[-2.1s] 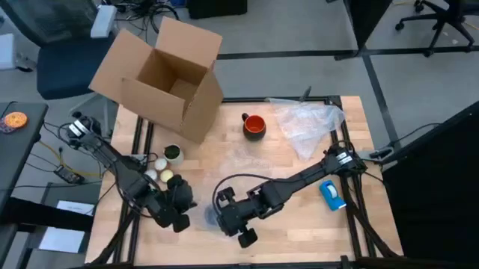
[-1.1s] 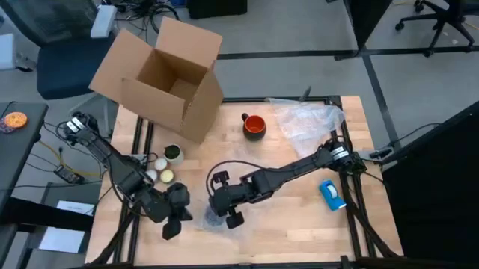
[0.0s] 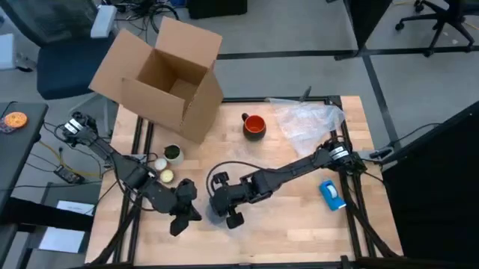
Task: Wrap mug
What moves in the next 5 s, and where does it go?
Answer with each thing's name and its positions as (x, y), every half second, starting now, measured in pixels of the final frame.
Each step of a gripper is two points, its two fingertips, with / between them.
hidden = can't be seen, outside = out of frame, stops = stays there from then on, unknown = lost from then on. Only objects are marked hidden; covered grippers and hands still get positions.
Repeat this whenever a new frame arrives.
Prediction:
left gripper: (201, 218)/(201, 220) (209, 211)/(208, 213) (210, 210)/(210, 212) (212, 210)/(211, 215) (215, 210)/(212, 218) (217, 211)/(213, 221) (219, 210)/(216, 222) (221, 210)/(217, 222) (221, 210)/(217, 222) (223, 211)/(220, 221) (223, 212)/(221, 219)

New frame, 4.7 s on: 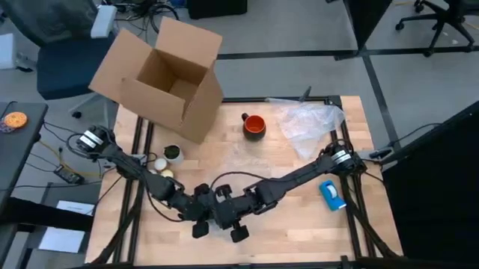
left gripper: (223, 211)/(220, 221) (223, 212)/(221, 217) (221, 213)/(220, 215) (211, 217)/(210, 218) (189, 229)/(188, 231) (191, 216)/(190, 218) (204, 209)/(203, 211) (217, 209)/(216, 211) (223, 214)/(222, 216) stops

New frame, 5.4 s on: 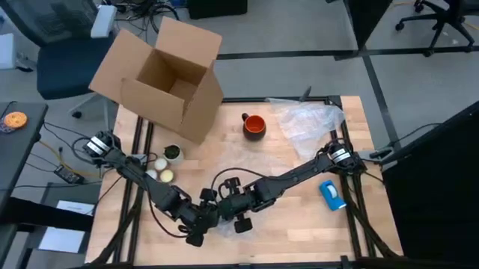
left gripper: (226, 214)/(225, 216) (229, 213)/(228, 215) (231, 212)/(230, 214) (229, 212)/(229, 214) (228, 213)/(227, 215) (227, 213)/(226, 217) (225, 212)/(223, 218) (215, 208)/(213, 217) (214, 205)/(212, 215) (222, 203)/(221, 213) (226, 208)/(224, 218)

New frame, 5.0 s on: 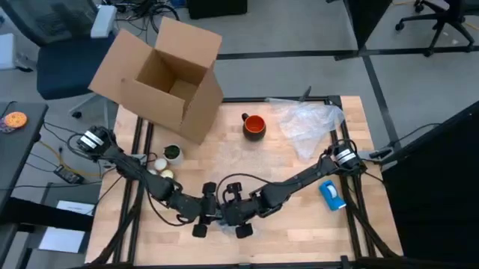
dark mug: (226, 214) (226, 214) (226, 214) (226, 214) (228, 213) (228, 214) (229, 214) (229, 214) (229, 212) (231, 207) (231, 205)
left gripper: (226, 208)/(224, 218) (226, 208)/(224, 218) (226, 208)/(224, 217) (218, 208)/(216, 219) (213, 208)/(211, 218) (216, 207)/(214, 216) (213, 207)/(211, 216) (208, 207)/(206, 217) (210, 213)/(208, 222) (204, 212)/(203, 222) (210, 204)/(209, 213)

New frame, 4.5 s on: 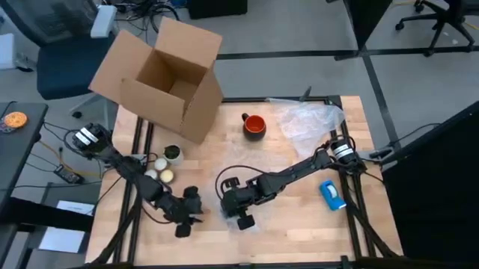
dark mug: (231, 207) (231, 205) (232, 203) (232, 202) (233, 201) (234, 199) (234, 197) (234, 196) stops
clear bubble wrap sheet: (246, 186) (247, 185) (248, 184) (249, 183) (250, 183) (251, 182) (251, 181) (251, 179) stops
left gripper: (204, 212)/(203, 222) (210, 204)/(209, 213) (216, 195)/(215, 205) (221, 191)/(219, 201) (221, 199)/(219, 208) (227, 195)/(225, 205) stops
right gripper: (225, 203)/(231, 214) (225, 200)/(231, 212) (226, 198)/(231, 210) (226, 197)/(231, 208) stops

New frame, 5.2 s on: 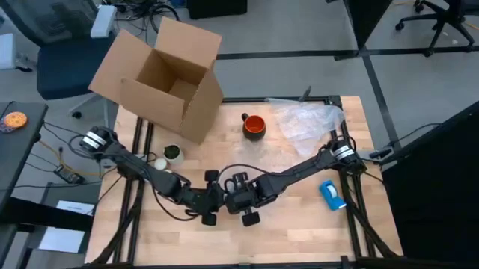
left gripper: (229, 194)/(227, 204) (234, 197)/(231, 207) (231, 196)/(229, 207) (223, 196)/(221, 206) (216, 196)/(214, 205) (206, 193)/(205, 203) (204, 186)/(204, 196) (199, 177)/(199, 188) stops
right gripper: (230, 194)/(235, 205) (232, 188)/(237, 200) (232, 187)/(236, 199) (233, 186)/(237, 198) (235, 185)/(238, 197) stops

